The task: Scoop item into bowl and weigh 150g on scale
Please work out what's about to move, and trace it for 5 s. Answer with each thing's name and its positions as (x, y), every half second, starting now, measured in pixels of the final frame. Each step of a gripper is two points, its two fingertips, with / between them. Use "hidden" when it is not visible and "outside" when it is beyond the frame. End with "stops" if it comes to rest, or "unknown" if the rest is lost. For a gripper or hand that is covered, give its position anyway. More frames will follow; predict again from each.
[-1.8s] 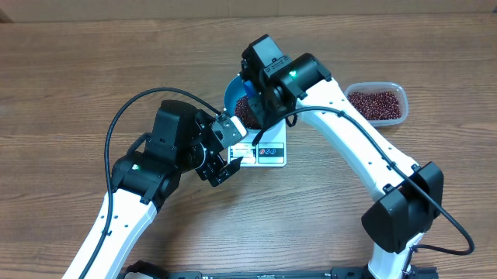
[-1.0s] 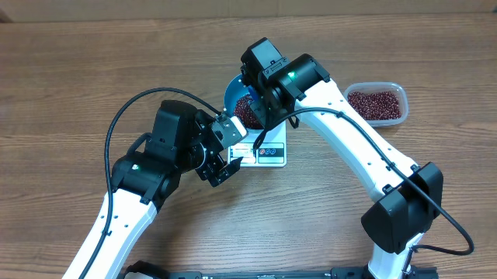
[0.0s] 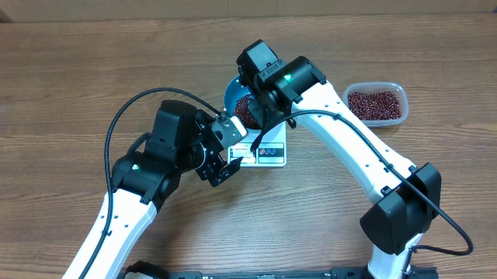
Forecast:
robot's right gripper: (273, 112)/(273, 112) (294, 90)/(294, 90) (367, 84)/(367, 84) (389, 93)/(389, 93) (383, 111)/(383, 111) (382, 117)/(382, 117) (382, 119)/(382, 119) (379, 123)/(380, 123) (369, 125)/(369, 125) (363, 136)/(363, 136) (356, 135)/(356, 135)

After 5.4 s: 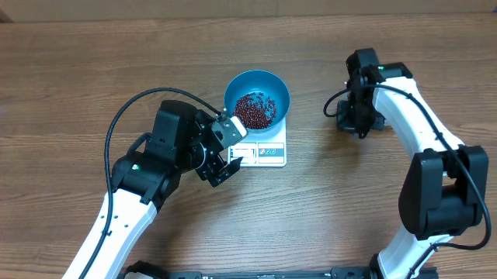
blue plastic scoop: hidden hidden (369, 105) (373, 104) (381, 104) (383, 100) (374, 91) (348, 83) (321, 75) (296, 82) (278, 91)
robot's right gripper: (350, 130)/(350, 130) (353, 128)/(353, 128) (357, 127)/(357, 127) (363, 127)/(363, 127) (375, 126)/(375, 126) (374, 121)/(374, 121) (370, 113)/(370, 113) (358, 110)/(358, 110) (321, 100)/(321, 100) (292, 110)/(292, 110) (281, 117)/(281, 117)

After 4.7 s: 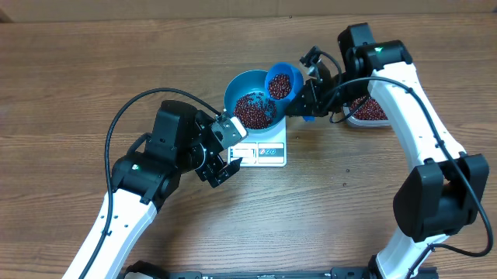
blue plastic scoop: (287, 86) (273, 95) (268, 95) (267, 96) (266, 96) (266, 96) hidden hidden hidden (290, 93) hidden
robot's right gripper: (288, 113)/(288, 113) (277, 120)/(277, 120) (276, 123)/(276, 123) (277, 123)/(277, 123) (281, 121)/(281, 121) (281, 120)/(281, 120) (282, 120)/(282, 120) (286, 118)/(286, 118) (288, 116)/(288, 116) (308, 102)/(308, 102) (361, 107)/(361, 107)

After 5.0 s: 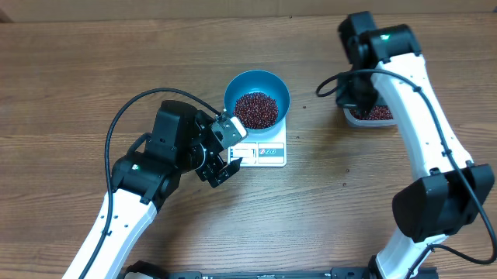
robot's right gripper: (361, 107)/(361, 107) (383, 111)/(383, 111) (377, 116)/(377, 116) (375, 117)/(375, 117) (373, 122)/(373, 122) (371, 126)/(372, 126) (368, 124)/(374, 125) (368, 118)/(374, 119) (371, 119)/(371, 119) (369, 119)/(372, 119) (367, 116)/(374, 118)

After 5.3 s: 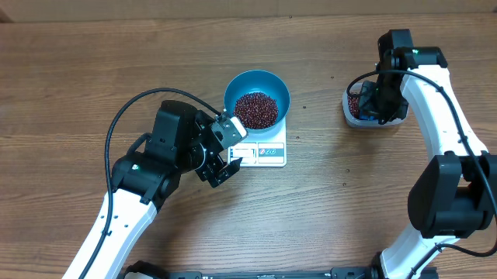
robot's right gripper: (367, 114)/(375, 116) (372, 115)/(372, 115) (378, 113)/(378, 113) (383, 114)/(383, 114) (373, 118)/(373, 118) (367, 119)/(367, 119) (362, 119)/(362, 119) (357, 120)/(357, 120) (359, 119)/(359, 119) (356, 118)/(356, 118) (353, 117)/(353, 117)

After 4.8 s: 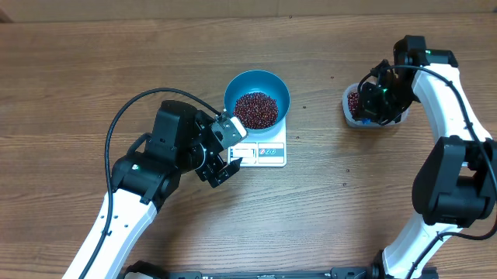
blue plastic scoop: (368, 105) (369, 105) (366, 104) (367, 105) (370, 105) (376, 104) (376, 101) (375, 98) (366, 83) (335, 74) (300, 74)
robot's right gripper: (354, 117)/(354, 117) (355, 116)/(355, 116) (362, 113)/(362, 113) (369, 118)/(369, 118) (369, 119)/(369, 119) (376, 114)/(376, 114) (377, 113)/(377, 113) (379, 111)/(379, 111) (376, 100)/(376, 100) (338, 86)/(338, 86) (301, 94)/(301, 94)

